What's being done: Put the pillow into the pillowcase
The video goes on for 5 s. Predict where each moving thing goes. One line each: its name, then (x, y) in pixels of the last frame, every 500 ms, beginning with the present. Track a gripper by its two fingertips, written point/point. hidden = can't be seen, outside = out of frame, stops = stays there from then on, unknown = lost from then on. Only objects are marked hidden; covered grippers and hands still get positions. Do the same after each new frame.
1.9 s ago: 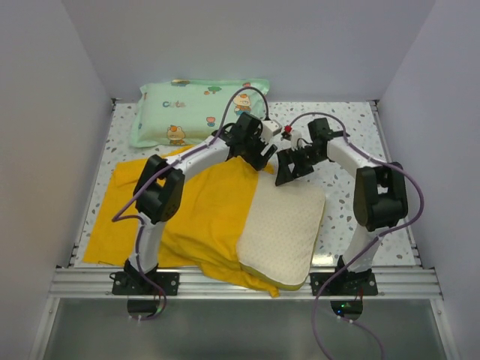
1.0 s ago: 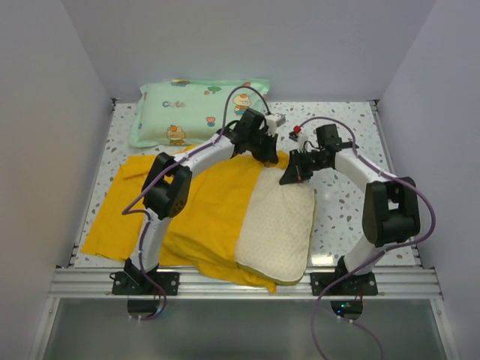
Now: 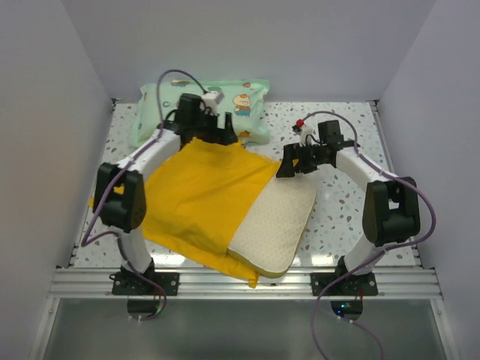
white quilted pillow: (239, 205) (237, 205) (238, 204) (240, 195) (240, 195) (237, 194) (231, 190) (233, 198) stops
yellow pillowcase: (199, 202) (195, 197) (195, 196) (193, 192) (193, 191) (191, 192) (186, 194) (192, 204) (195, 208) (195, 205) (195, 201)
robot's left gripper: (219, 136)/(238, 140) (167, 132)/(186, 138) (165, 176)/(171, 203) (211, 229)/(198, 251) (246, 252)/(231, 271) (242, 257)/(242, 257) (285, 243)/(285, 243) (279, 253)/(279, 254) (237, 173)/(245, 192) (225, 201)/(236, 212) (231, 201)/(231, 201)
robot's right gripper: (276, 175)/(291, 171) (256, 243)/(259, 219) (250, 250)/(251, 244) (246, 217)/(246, 216) (243, 217)/(243, 217) (243, 218)/(243, 217) (233, 202)/(234, 202) (241, 229)/(241, 229) (241, 232)/(241, 232) (241, 225)/(241, 225) (254, 208)/(265, 200)

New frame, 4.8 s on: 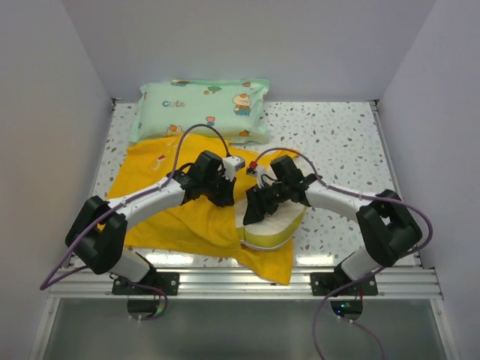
yellow pillowcase: (195, 202) (194, 201) (203, 197) (199, 201) (195, 204) (193, 205) (192, 201) (194, 193) (200, 191) (204, 190) (207, 195)
robot's left gripper: (234, 203)/(234, 203) (234, 202)/(234, 202) (271, 197)/(271, 197) (260, 213)/(263, 218) (259, 129)/(270, 144) (258, 153)/(268, 163) (280, 161)/(280, 161) (305, 142)/(305, 142) (311, 146)/(311, 146) (260, 135)/(277, 137) (202, 131)/(221, 142)
robot's right gripper: (244, 222)/(252, 215) (295, 194)/(313, 192) (284, 208)/(286, 209) (279, 206)/(281, 207) (286, 186)/(300, 189) (281, 186)/(294, 192) (274, 186)/(274, 186) (272, 174)/(273, 174) (273, 177)/(274, 177) (285, 179)/(293, 180) (279, 199)/(289, 200)

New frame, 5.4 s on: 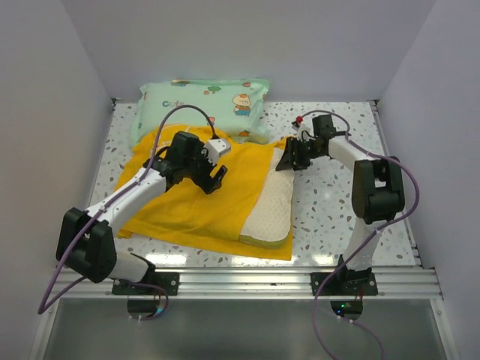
yellow pillowcase: (204, 192) (203, 193) (200, 194) (198, 195) (198, 195) (200, 195) (199, 193) (195, 191) (194, 192) (195, 191) (198, 188)
robot's left gripper: (207, 169)/(220, 185) (253, 171)/(261, 195) (233, 132)/(249, 149) (190, 112)/(206, 125) (200, 125)/(209, 134) (219, 141)/(219, 141) (248, 135)/(248, 135) (232, 128)/(244, 140) (244, 155)/(246, 156) (264, 154)/(264, 154) (266, 151)/(272, 153)
robot's right gripper: (277, 170)/(283, 171) (302, 177)/(311, 181) (294, 167)/(306, 172) (269, 173)/(282, 177) (270, 174)/(281, 177) (273, 175)/(273, 175) (270, 171)/(271, 171) (272, 174)/(273, 174) (273, 179)/(273, 179) (271, 177)/(271, 177) (272, 169)/(273, 169)

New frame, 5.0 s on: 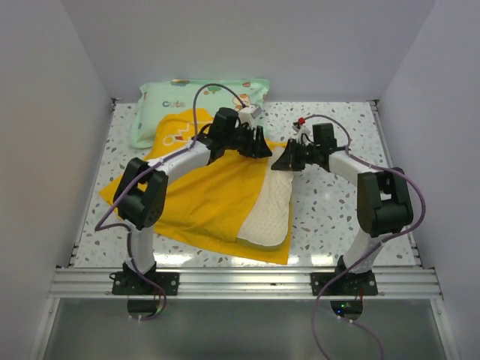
white quilted pillow: (229, 189) (230, 193) (227, 197) (231, 193) (231, 193) (220, 197) (215, 200) stops
yellow pillowcase: (198, 188) (202, 187) (199, 189) (200, 186) (200, 186) (195, 199) (191, 205) (191, 205) (191, 204) (190, 205) (189, 209)
robot's left gripper: (263, 150)/(271, 153) (192, 197)/(190, 215) (185, 242)/(180, 251) (191, 237)/(187, 246) (211, 236)/(211, 236) (237, 246)/(237, 246) (245, 195)/(241, 216) (256, 217)/(242, 230) (245, 235)/(245, 235) (274, 223)/(274, 223) (276, 218)/(263, 236)
robot's right gripper: (272, 167)/(274, 168) (283, 182)/(297, 181) (283, 196)/(291, 198) (299, 188)/(313, 193) (273, 209)/(278, 211) (261, 197)/(261, 197) (261, 203)/(262, 203) (262, 205)/(262, 206) (262, 206)/(262, 206) (260, 206)/(260, 206) (257, 204)/(258, 204)

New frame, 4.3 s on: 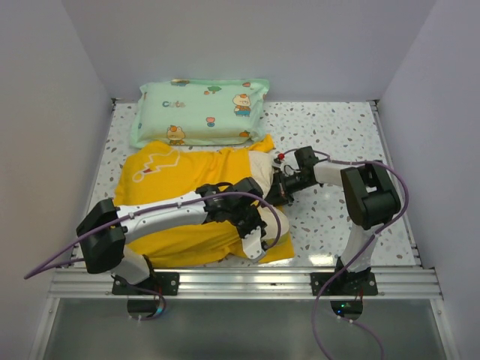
white quilted pillow: (215, 201) (216, 202) (217, 204) (217, 204) (215, 202) (212, 201) (211, 200) (211, 198) (208, 200) (204, 200) (201, 199)
yellow pillowcase: (191, 204) (190, 208) (189, 212) (189, 212) (187, 212) (185, 211) (188, 209) (197, 205) (192, 203) (181, 202) (179, 202)
robot's left gripper: (263, 227)/(263, 227) (276, 224)/(272, 229) (274, 195)/(270, 221) (295, 206)/(286, 231) (276, 217)/(276, 217) (273, 206)/(273, 206) (268, 207)/(268, 207) (258, 215)/(258, 215) (254, 219)/(254, 219) (251, 221)/(248, 227) (248, 215)/(245, 224)
robot's right gripper: (261, 207)/(262, 207) (258, 203)/(258, 203) (274, 189)/(282, 193) (292, 205)/(305, 209) (289, 211)/(302, 215) (261, 208)/(270, 213) (280, 199)/(280, 199) (303, 199)/(303, 199) (290, 170)/(305, 172) (259, 172)/(278, 170) (261, 175)/(261, 175)

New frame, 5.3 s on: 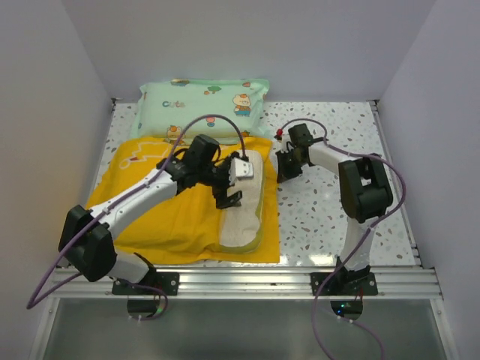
white quilted pillow: (201, 200) (212, 203) (212, 203) (214, 205) (219, 203) (233, 195) (244, 185) stops
yellow pillowcase: (179, 202) (191, 206) (191, 206) (192, 205) (198, 201) (211, 195) (222, 189) stops
robot's left gripper: (239, 180)/(241, 205) (218, 138)/(233, 150) (234, 144)/(250, 153) (264, 163)/(264, 163) (299, 152)/(299, 152) (279, 146)/(287, 144) (197, 132)/(213, 145) (206, 202)/(206, 222) (207, 226)/(200, 242) (198, 239)/(187, 255) (208, 234)/(204, 240)
robot's right gripper: (279, 181)/(279, 181) (284, 177)/(301, 176) (257, 172)/(272, 177) (265, 186)/(266, 187) (266, 177)/(267, 177) (288, 172)/(289, 172) (290, 156)/(306, 154) (297, 199)/(308, 204) (297, 202)/(297, 203) stops

